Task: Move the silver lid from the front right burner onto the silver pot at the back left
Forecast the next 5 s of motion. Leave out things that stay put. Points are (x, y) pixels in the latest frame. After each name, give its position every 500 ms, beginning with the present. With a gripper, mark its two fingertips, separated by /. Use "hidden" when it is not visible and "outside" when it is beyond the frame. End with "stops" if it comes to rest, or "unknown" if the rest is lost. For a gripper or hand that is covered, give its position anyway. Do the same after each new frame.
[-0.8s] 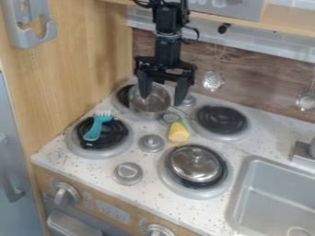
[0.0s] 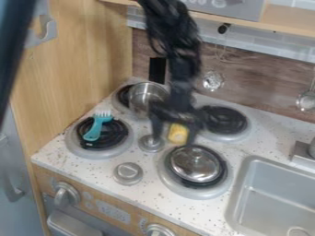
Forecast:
silver lid: (195, 164) (195, 164) (197, 165) (197, 147) (197, 129) (196, 109) (164, 99) (147, 94) (144, 95) (143, 97) (146, 105)
black robot gripper: (156, 140)/(188, 147) (174, 157)/(207, 166) (181, 159)/(210, 169) (184, 144)/(206, 151) (188, 129)/(202, 134) (190, 110)/(199, 112) (159, 95)/(166, 97) (142, 90)/(150, 92) (139, 94)/(146, 96) (134, 95)/(151, 98) (128, 87)/(155, 92)

